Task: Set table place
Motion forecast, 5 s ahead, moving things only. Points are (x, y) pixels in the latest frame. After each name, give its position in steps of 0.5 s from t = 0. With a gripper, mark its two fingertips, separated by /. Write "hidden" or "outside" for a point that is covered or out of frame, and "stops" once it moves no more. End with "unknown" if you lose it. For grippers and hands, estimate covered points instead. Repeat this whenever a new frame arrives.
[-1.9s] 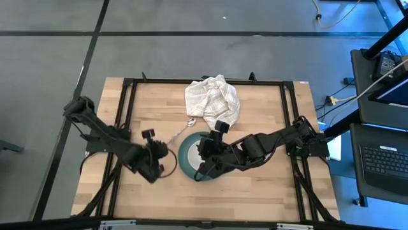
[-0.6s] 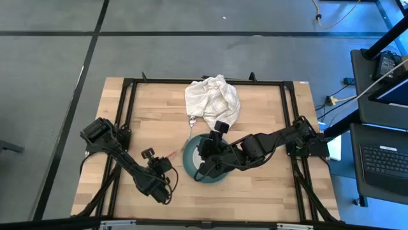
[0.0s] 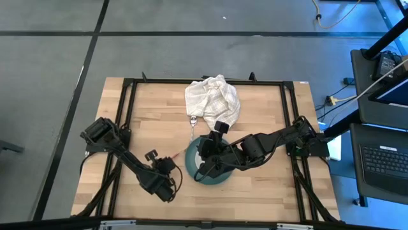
robot's left gripper: (166, 162)/(167, 164) (169, 163)/(171, 166) (168, 152)/(170, 155) (170, 143)/(171, 145) (178, 143)/(179, 146) (178, 147)/(179, 150) (179, 153)/(181, 156) stops
robot's right gripper: (197, 146)/(200, 137) (198, 146)/(202, 137) (203, 150)/(206, 141) (212, 167)/(216, 159) (217, 174)/(222, 166) stops

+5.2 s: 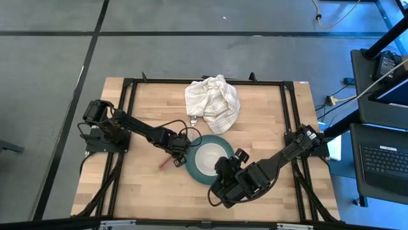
pink-handled fork: (174, 154) (164, 148) (164, 154) (172, 162) (176, 165) stops
robot's left gripper: (179, 151)/(180, 152) (169, 143)/(169, 144) (169, 147)/(169, 147) (171, 155)/(172, 155) (175, 157)/(178, 158) (175, 150)/(177, 151) (174, 152)/(174, 152) (177, 154)/(177, 154) (183, 150)/(184, 150) (178, 149)/(178, 149) (177, 152)/(177, 152)
robot's right gripper: (217, 172)/(222, 164) (216, 170)/(222, 163) (218, 162)/(223, 155) (225, 158)/(229, 150) (225, 155)/(227, 146) (224, 151)/(226, 143) (222, 148)/(225, 140) stops

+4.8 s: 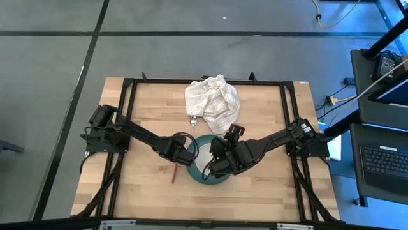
robot's left gripper: (178, 152)/(178, 152) (182, 153)/(182, 153) (179, 150)/(179, 150) (185, 142)/(185, 142) (189, 132)/(189, 132) (192, 125)/(194, 127) (191, 131)/(193, 132) (193, 132)/(195, 133) (192, 133)/(194, 134) (191, 131)/(191, 131) (184, 130)/(184, 131)
robot's right gripper: (221, 145)/(225, 137) (221, 145)/(225, 137) (221, 145)/(224, 137) (221, 145)/(225, 137) (221, 145)/(224, 137) (219, 138)/(223, 131) (219, 137)/(223, 129) (219, 137)/(223, 129) (219, 137)/(223, 129) (219, 136)/(223, 129) (223, 126)/(226, 121)

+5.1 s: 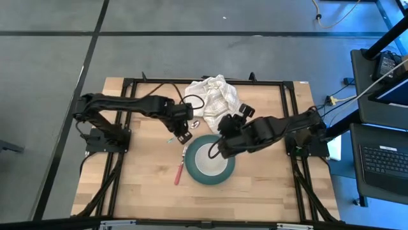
spoon with pale blue handle: (184, 132) (184, 148) (189, 152) (195, 156) (200, 158) (203, 160) stops
robot's left gripper: (183, 133)/(184, 133) (183, 148)/(183, 148) (191, 156)/(191, 156) (195, 157)/(195, 157) (199, 158)/(199, 158) (204, 158)/(204, 160) (207, 156)/(207, 157) (214, 136)/(214, 138) (178, 109)/(179, 111) (156, 109)/(156, 110) (149, 113)/(149, 114)
robot's right gripper: (224, 125)/(227, 120) (233, 132)/(236, 126) (235, 134)/(238, 128) (235, 134)/(238, 128) (235, 134)/(238, 128) (235, 134)/(238, 128) (236, 134)/(238, 128) (236, 135)/(238, 128) (244, 128)/(247, 122) (236, 132)/(237, 126) (239, 117)/(240, 113)

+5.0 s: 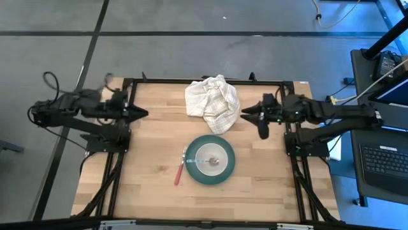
robot's left gripper: (149, 113)/(149, 114) (149, 122)/(149, 123) (153, 124)/(153, 125) (155, 123)/(155, 125) (157, 123)/(157, 124) (161, 123)/(161, 124) stops
robot's right gripper: (239, 117)/(240, 113) (245, 119)/(245, 115) (248, 119)/(248, 116) (257, 118)/(256, 114) (259, 117)/(259, 113) (255, 125)/(256, 122) (256, 128)/(256, 124) (255, 136)/(254, 132) stops

